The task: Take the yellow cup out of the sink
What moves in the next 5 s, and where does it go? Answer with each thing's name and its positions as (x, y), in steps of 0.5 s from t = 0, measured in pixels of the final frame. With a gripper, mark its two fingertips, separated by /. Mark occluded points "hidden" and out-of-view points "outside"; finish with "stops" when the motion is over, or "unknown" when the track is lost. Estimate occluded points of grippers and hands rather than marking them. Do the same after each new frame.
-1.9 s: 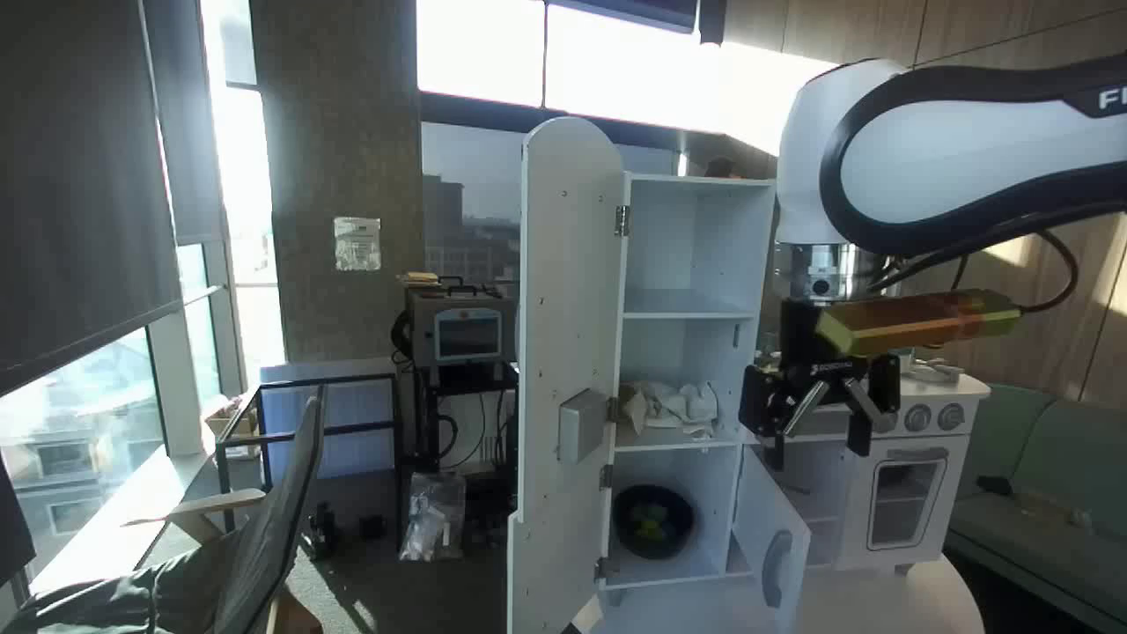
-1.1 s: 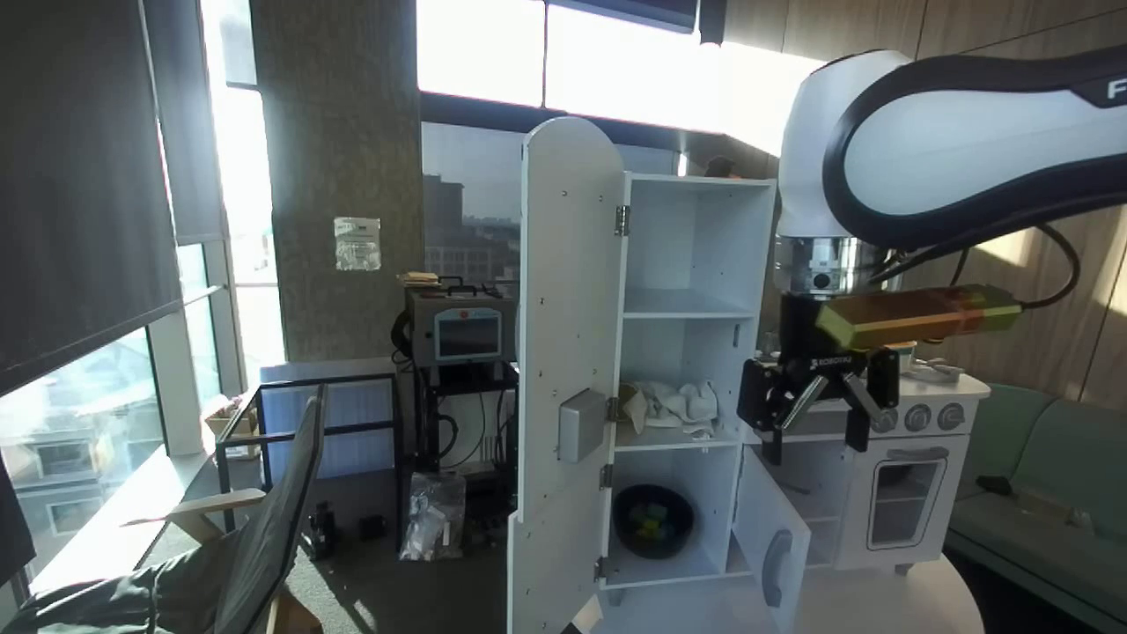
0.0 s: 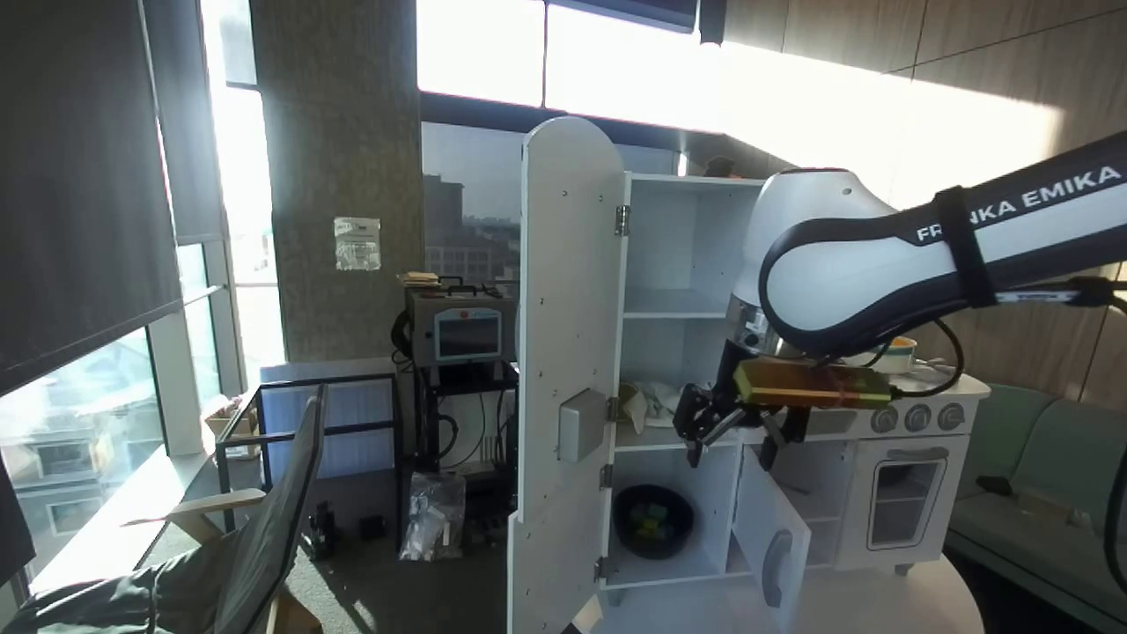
gripper: (763, 465)/(697, 464) (805, 430)/(736, 419) (819, 428)/(749, 415) (848, 414)/(779, 403) (896, 366)/(831, 360) (880, 378)/(823, 377) (871, 373)/(818, 374) (868, 368)/(815, 369) (845, 341)/(797, 345) (815, 353)/(771, 350) (805, 366)/(763, 359)

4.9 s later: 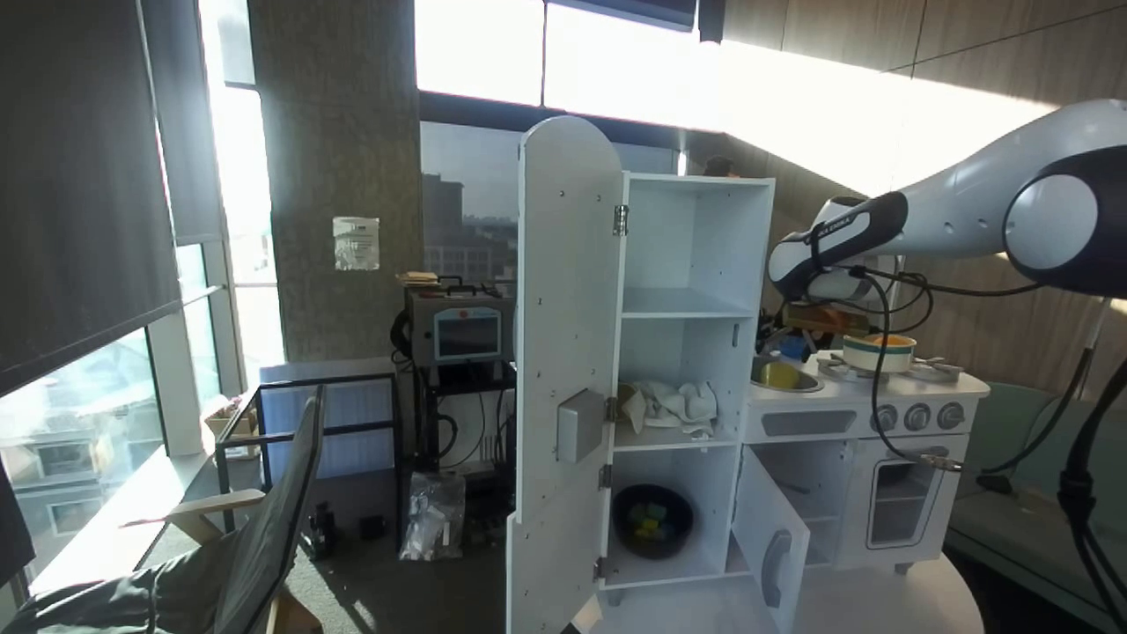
yellow cup: (782, 377) (782, 377) (785, 377) (792, 359) (799, 341) (808, 315) (828, 285) (843, 279) (848, 283) (854, 286) (861, 290)
gripper: (803, 360)/(761, 353) (809, 381)/(765, 375) (806, 393)/(762, 387) (801, 390)/(767, 385) (812, 361)/(777, 355) (826, 328)/(789, 318) (849, 292)/(814, 276) (857, 296)/(830, 272) (860, 305)/(841, 277) (864, 317)/(849, 287) (860, 326)/(848, 296)

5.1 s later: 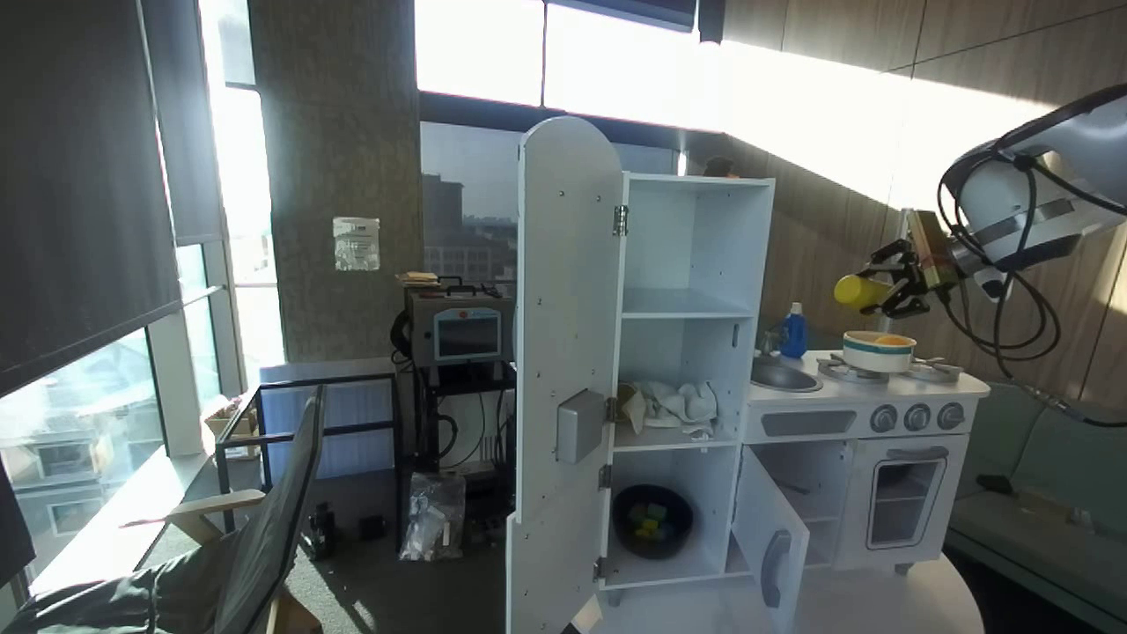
yellow cup: (863, 291) (866, 288) (870, 286) (869, 289) (872, 284) (873, 297) (885, 308) (874, 245) (835, 249) (832, 286) (831, 329)
gripper: (864, 315)/(855, 284) (873, 300)/(874, 269) (869, 309)/(871, 278) (868, 303)/(872, 273) (867, 300)/(872, 272) (870, 318)/(872, 289) (891, 333)/(882, 302) (883, 260)/(862, 230) (841, 249)/(808, 229) (857, 289)/(817, 279) (850, 335)/(809, 331)

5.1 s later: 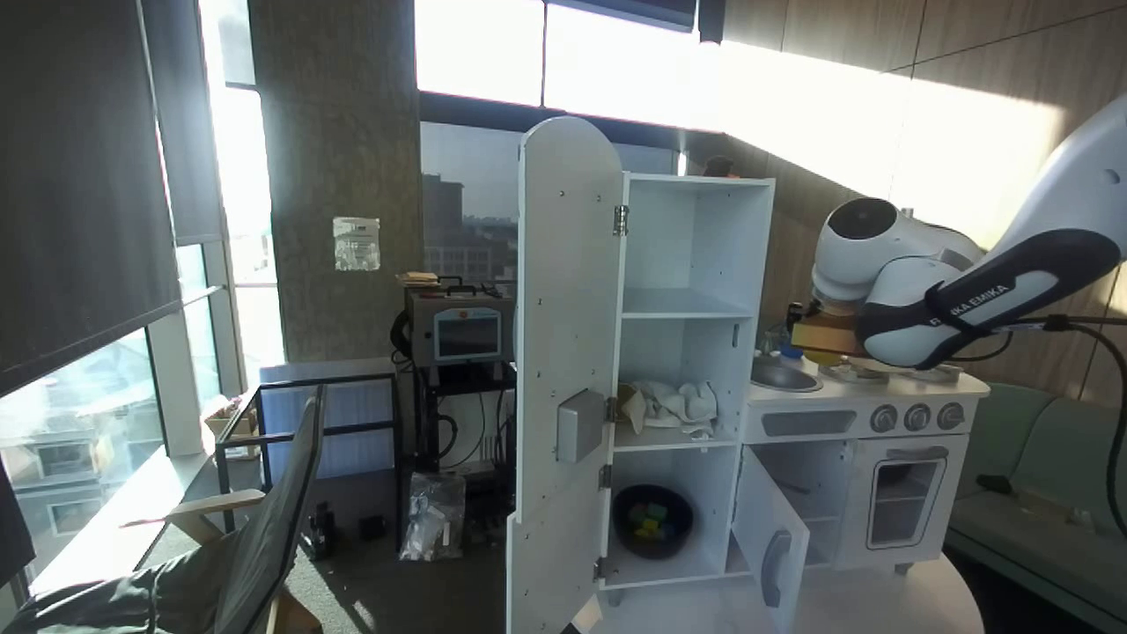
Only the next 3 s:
yellow cup: (829, 340) (832, 356) (835, 372) stops
gripper: (847, 343)/(806, 339) (859, 359)/(817, 356) (864, 371)/(822, 366) (850, 370)/(802, 364) (861, 353)/(809, 345) (863, 337)/(810, 326) (857, 340)/(804, 324)

